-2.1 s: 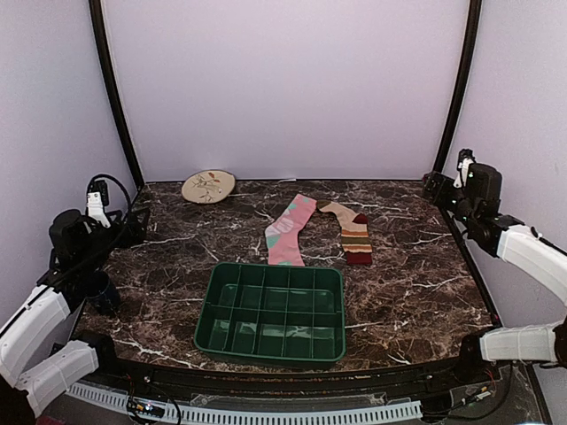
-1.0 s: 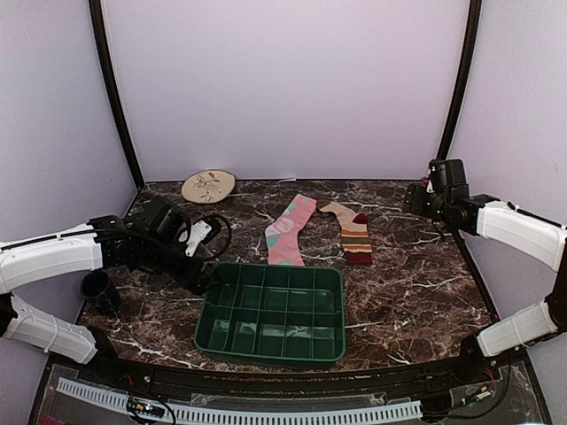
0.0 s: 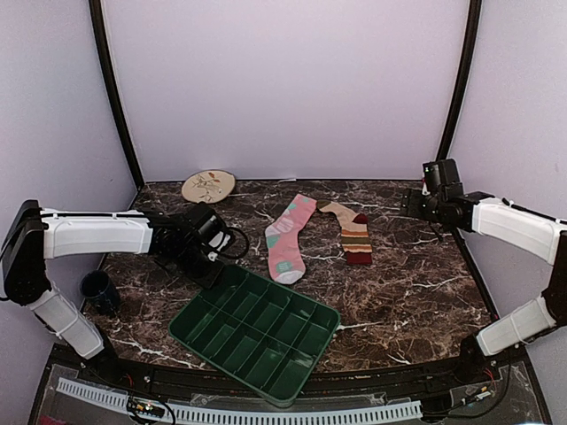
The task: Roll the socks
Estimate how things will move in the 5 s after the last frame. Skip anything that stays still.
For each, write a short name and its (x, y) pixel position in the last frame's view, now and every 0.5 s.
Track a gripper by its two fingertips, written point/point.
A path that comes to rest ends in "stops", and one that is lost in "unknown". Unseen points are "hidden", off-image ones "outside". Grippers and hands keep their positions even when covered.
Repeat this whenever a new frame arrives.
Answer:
green divided tray: (254, 331) (244, 303) (223, 265) (207, 245) (196, 233) (189, 232) (190, 240) (193, 241) (197, 239) (201, 241) (206, 244)
pink sock with mint patches: (285, 236) (285, 236) (285, 236) (285, 236) (285, 236) (283, 236) (283, 236) (283, 237) (281, 243) (274, 266) (270, 282)
robot's left gripper: (217, 283)/(219, 284) (210, 269)/(211, 270) (170, 227)/(172, 227) (144, 213)/(146, 212) (134, 238)/(135, 237) (130, 246)/(131, 245) (132, 256)/(133, 255) (138, 262)/(139, 261) (141, 258)/(142, 256) (144, 255)/(146, 254) (149, 258)/(150, 257)
robot's right gripper: (402, 201)/(430, 207) (394, 194)/(422, 199) (379, 189)/(407, 192) (362, 187)/(390, 189) (332, 199)/(360, 197) (307, 216)/(334, 209) (276, 253)/(300, 238) (283, 272)/(304, 254) (283, 281)/(302, 262) (272, 316)/(292, 293) (258, 340)/(280, 316)

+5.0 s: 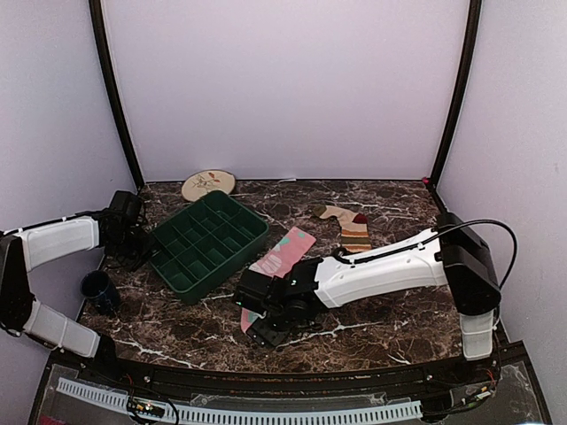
robot's left gripper: (148, 258)/(150, 257) (149, 260)/(153, 254) (141, 242)/(151, 227) (145, 228)/(158, 216) (146, 231)/(160, 220) (146, 230)/(160, 220) (149, 230)/(163, 220) (153, 230)/(166, 220) (155, 232)/(169, 223) (157, 233)/(171, 224) (160, 235)/(175, 228)
robot's right gripper: (259, 340)/(281, 316) (257, 343)/(280, 320) (254, 310)/(281, 285) (270, 317)/(291, 285) (256, 365)/(264, 333) (256, 354)/(262, 328) (261, 345)/(264, 330) (260, 349)/(263, 332) (254, 340)/(256, 328) (256, 333)/(256, 333) (243, 352)/(243, 352)

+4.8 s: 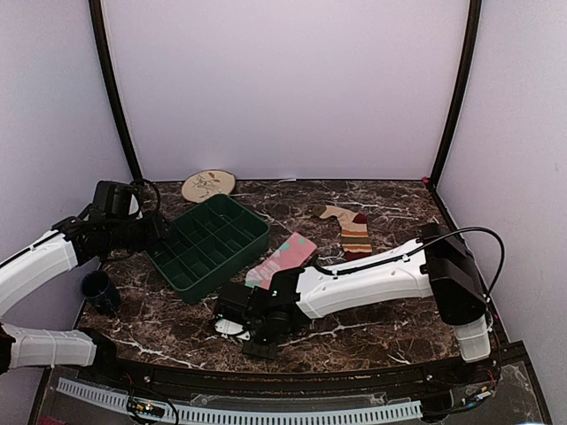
pink sock with mint patches: (267, 286) (259, 303) (263, 295) (273, 276) (280, 265) (286, 279) (292, 301) (292, 303) (292, 304) (294, 302) (297, 297)
robot's left gripper: (159, 234)/(173, 227) (166, 235)/(180, 230) (181, 242)/(197, 238) (207, 239)/(224, 239) (221, 246)/(238, 248) (229, 238)/(247, 241) (272, 264)/(281, 269) (293, 293)/(297, 296) (287, 312)/(288, 313) (286, 318)/(287, 318) (287, 316)/(290, 318)
robot's right gripper: (254, 345)/(254, 345) (228, 348)/(228, 348) (251, 285)/(251, 285) (279, 253)/(279, 253) (287, 240)/(287, 240) (288, 284)/(288, 284) (293, 313)/(293, 313) (295, 317)/(295, 317) (293, 307)/(293, 307) (304, 291)/(304, 291) (311, 276)/(311, 276)

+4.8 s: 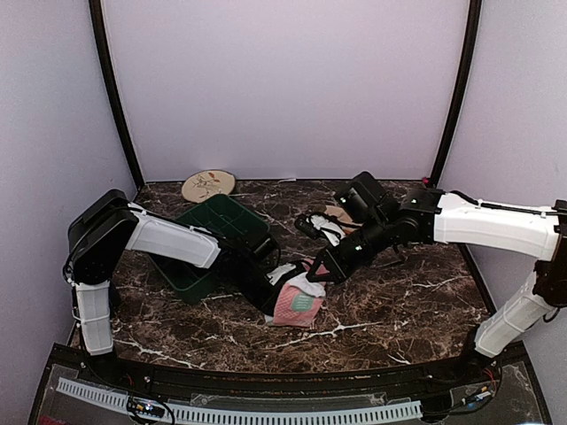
pink sock with mint patches: (297, 298) (299, 294) (299, 291) (299, 288) (299, 286) stops
robot's left gripper: (287, 317)/(289, 318) (278, 305)/(283, 306) (273, 295)/(277, 295) (271, 298)/(274, 298) (271, 301)/(273, 301) (271, 301)/(272, 301) (262, 290)/(265, 290) (276, 263)/(279, 264) (287, 276)/(290, 277) (293, 272)/(297, 272) (297, 292)/(300, 292)
robot's right gripper: (309, 278)/(309, 278) (312, 270)/(312, 270) (313, 267)/(313, 267) (314, 259)/(314, 259) (315, 251)/(315, 251) (316, 258)/(316, 258) (318, 261)/(318, 261) (319, 259)/(319, 259) (321, 259)/(321, 259) (321, 259)/(321, 259) (320, 264)/(324, 263)

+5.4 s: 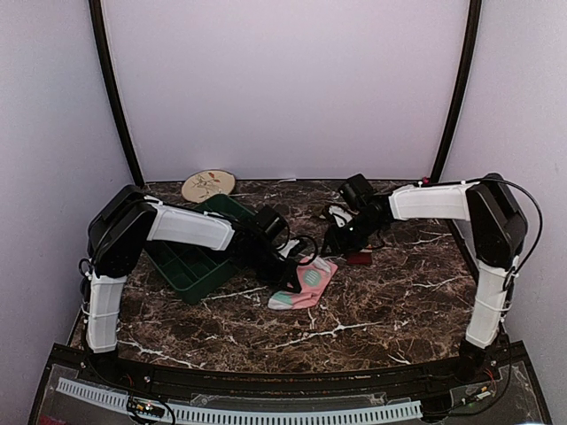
robot's right gripper: (323, 253)/(334, 252) (330, 265)/(342, 265) (302, 299)/(315, 296) (295, 305)/(309, 299) (296, 308)/(308, 301) (290, 309)/(300, 303) (284, 312)/(295, 306) (281, 329)/(292, 322) (304, 316)/(311, 313) (314, 289)/(314, 289) (301, 282)/(301, 282)

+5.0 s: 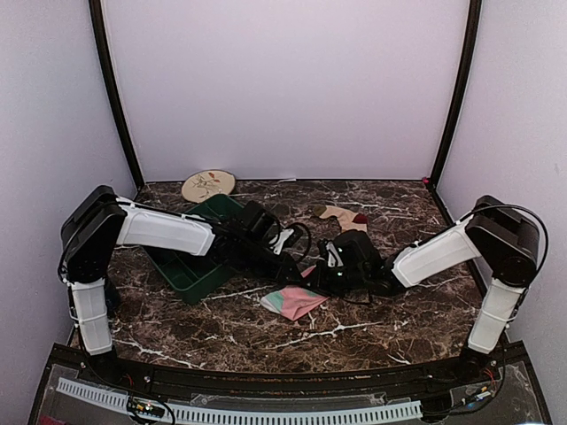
robot's left gripper: (298, 282)/(303, 283) (297, 307)/(301, 308) (297, 313)/(301, 314) (297, 314)/(300, 315) (297, 312)/(303, 313) (290, 282)/(302, 286) (254, 267)/(270, 274) (223, 264)/(236, 268) (231, 283)/(241, 287) (272, 288)/(281, 292) (287, 296)/(292, 298)
robot's right gripper: (301, 283)/(301, 283) (303, 286)/(303, 286) (304, 284)/(304, 284) (316, 274)/(316, 274) (312, 269)/(313, 270) (299, 259)/(307, 260) (289, 266)/(300, 262) (287, 306)/(302, 295) (288, 311)/(299, 303) (303, 278)/(308, 278) (295, 274)/(299, 276)

